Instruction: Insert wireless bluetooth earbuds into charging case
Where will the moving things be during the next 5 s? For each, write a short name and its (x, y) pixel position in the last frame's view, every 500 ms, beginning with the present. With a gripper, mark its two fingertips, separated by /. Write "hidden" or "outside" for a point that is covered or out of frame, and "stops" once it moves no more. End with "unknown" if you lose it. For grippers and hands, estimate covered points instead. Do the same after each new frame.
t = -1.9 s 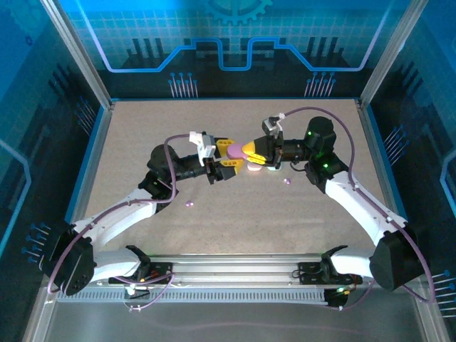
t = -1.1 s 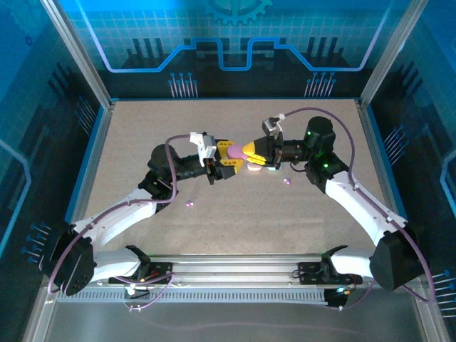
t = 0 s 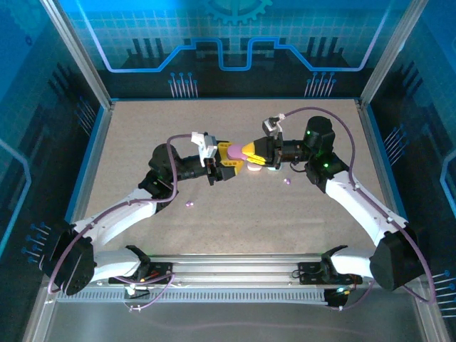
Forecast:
pink earbud charging case: (238, 152) (238, 152) (238, 152) (240, 153) (241, 154) (243, 155) (244, 156) (245, 158) (245, 158) (241, 156) (238, 157)
robot's left gripper: (240, 148)/(243, 159) (240, 148)/(243, 159) (240, 147)/(244, 159) (240, 149)/(243, 159) (241, 150)/(244, 159) (246, 154)/(249, 163) (246, 155)/(249, 163) (247, 160)/(249, 168) (248, 161)/(251, 169) (243, 159)/(246, 167) (240, 157)/(243, 167)
robot's right gripper: (244, 152)/(244, 154) (244, 152)/(244, 155) (244, 152)/(244, 154) (244, 152)/(244, 154) (248, 149)/(250, 154) (248, 163)/(258, 160) (249, 162)/(261, 160) (251, 154)/(262, 153) (251, 149)/(262, 150) (288, 146)/(298, 149) (286, 171)/(296, 175)

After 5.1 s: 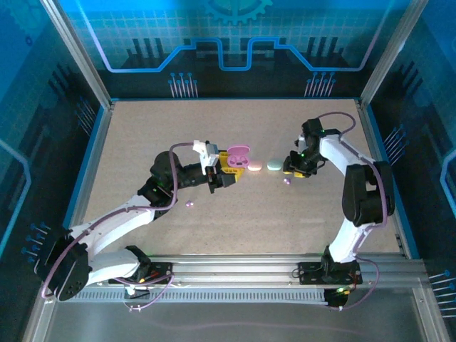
small pink earbud: (287, 181) (285, 183) (283, 187) (281, 194) (279, 195) (274, 197) (271, 199) (271, 199) hidden (259, 194) (259, 195)
robot's right gripper: (285, 171)/(294, 174) (282, 176)/(289, 178) (271, 183)/(277, 183) (270, 187)/(277, 187) (275, 190)/(284, 192) (262, 191)/(270, 192) (265, 190)/(275, 190) (264, 199)/(274, 199) (253, 199)/(263, 200) (251, 189)/(260, 189) (254, 191)/(263, 192)

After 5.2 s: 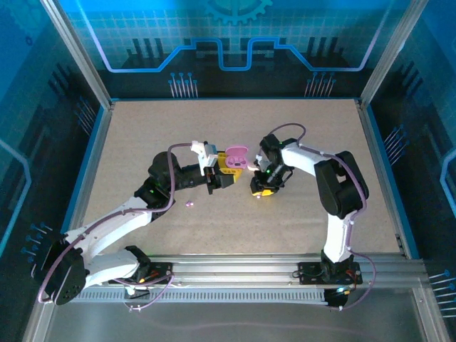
pink earbud charging case: (236, 157) (236, 157) (236, 157) (235, 156) (234, 156) (227, 152) (231, 156) (236, 160) stops
small pink earbud: (259, 195) (254, 195) (253, 195) (253, 196) (252, 197) (252, 174) (254, 163) (247, 166) stops
robot's left gripper: (238, 159)/(241, 168) (238, 159)/(241, 167) (237, 157)/(241, 166) (237, 158)/(240, 167) (236, 158)/(240, 167) (228, 154)/(233, 162) (230, 157)/(235, 165) (237, 162)/(241, 171) stops
robot's right gripper: (253, 193)/(261, 194) (248, 194)/(256, 194) (247, 192)/(255, 192) (248, 193)/(254, 193) (248, 194)/(251, 194) (252, 167)/(253, 169) (255, 155)/(255, 156) (246, 160)/(246, 161) stops

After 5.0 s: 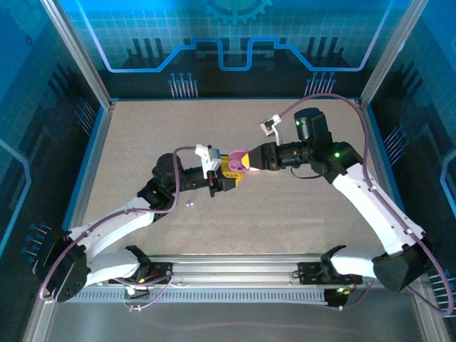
pink earbud charging case: (239, 161) (239, 160) (239, 160) (239, 160) (239, 160) (239, 160) (238, 159) (230, 155) (217, 151) (209, 148) (208, 149)
small pink earbud: (244, 167) (244, 165) (244, 165) (244, 165) (244, 165) (244, 164) (243, 163) (236, 157) (223, 152) (215, 150) (214, 150)
robot's left gripper: (240, 163)/(244, 172) (240, 162)/(244, 171) (240, 162)/(244, 171) (241, 162)/(244, 171) (241, 162)/(244, 171) (241, 162)/(244, 171) (241, 161)/(245, 170) (230, 155)/(235, 164) (213, 150)/(220, 159) (209, 150)/(216, 159) (208, 149)/(215, 159)
robot's right gripper: (242, 160)/(246, 161) (242, 160)/(245, 160) (241, 160)/(245, 160) (241, 160)/(245, 160) (241, 160)/(247, 160) (243, 159)/(247, 159) (245, 156)/(251, 156) (267, 147)/(274, 147) (224, 178)/(231, 180) (180, 199)/(189, 195) (185, 206)/(193, 200)

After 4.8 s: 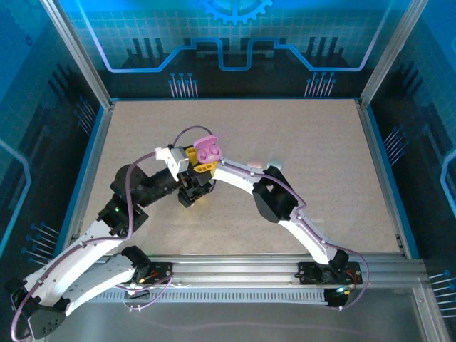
pink earbud charging case: (207, 149) (208, 149) (209, 149) (212, 149) (216, 148) (217, 147) (218, 147) (219, 147) (219, 147) (219, 146) (225, 148)
small pink earbud: (214, 150) (215, 150) (216, 150) (219, 151) (222, 151) (224, 150) (225, 150) (225, 150) (225, 150) (225, 149) (231, 151)
small pink earbud: hidden hidden hidden (234, 201) (266, 203) (268, 204) (260, 206) (259, 207) (259, 207) (259, 195) hidden
robot's left gripper: (208, 149)/(215, 159) (209, 149)/(216, 159) (210, 149)/(216, 159) (212, 149)/(218, 159) (217, 149)/(223, 158) (218, 148)/(224, 157) (219, 148)/(225, 157) (219, 149)/(225, 157) (219, 149)/(225, 157) (219, 148)/(226, 157) (226, 150)/(232, 158)
robot's right gripper: (185, 205)/(194, 199) (184, 206)/(192, 200) (188, 203)/(194, 200) (223, 193)/(229, 191) (262, 199)/(268, 199) (261, 201)/(270, 201) (252, 205)/(262, 204) (253, 202)/(261, 201) (254, 204)/(259, 204) (254, 190)/(258, 190) (264, 167)/(266, 168)

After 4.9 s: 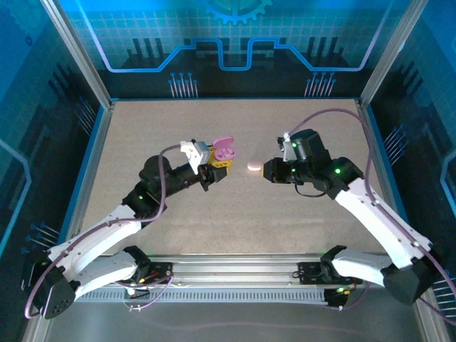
pink earbud charging case: (224, 148) (230, 149) (238, 152) (243, 155) (244, 157) (244, 157) (244, 158) (244, 158) (245, 160) (247, 166) (249, 167)
small pink earbud: (230, 151) (236, 152) (244, 154) hidden hidden hidden hidden hidden hidden (253, 169) (254, 170)
robot's left gripper: (224, 150)/(230, 159) (231, 151)/(237, 159) (239, 154)/(244, 161) (243, 156)/(248, 165) (244, 158)/(249, 166) (244, 159)/(249, 167) (244, 159)/(249, 167) (244, 159)/(249, 167) (245, 160)/(250, 169) (249, 169)/(252, 178) (249, 167)/(253, 176)
robot's right gripper: (263, 170)/(266, 170) (263, 162)/(266, 163) (253, 161)/(256, 161) (240, 160)/(243, 161) (237, 157)/(239, 158) (235, 157)/(238, 158) (235, 158)/(240, 159) (236, 158)/(243, 159) (256, 148)/(265, 149) (251, 140)/(262, 145) (245, 149)/(256, 153)

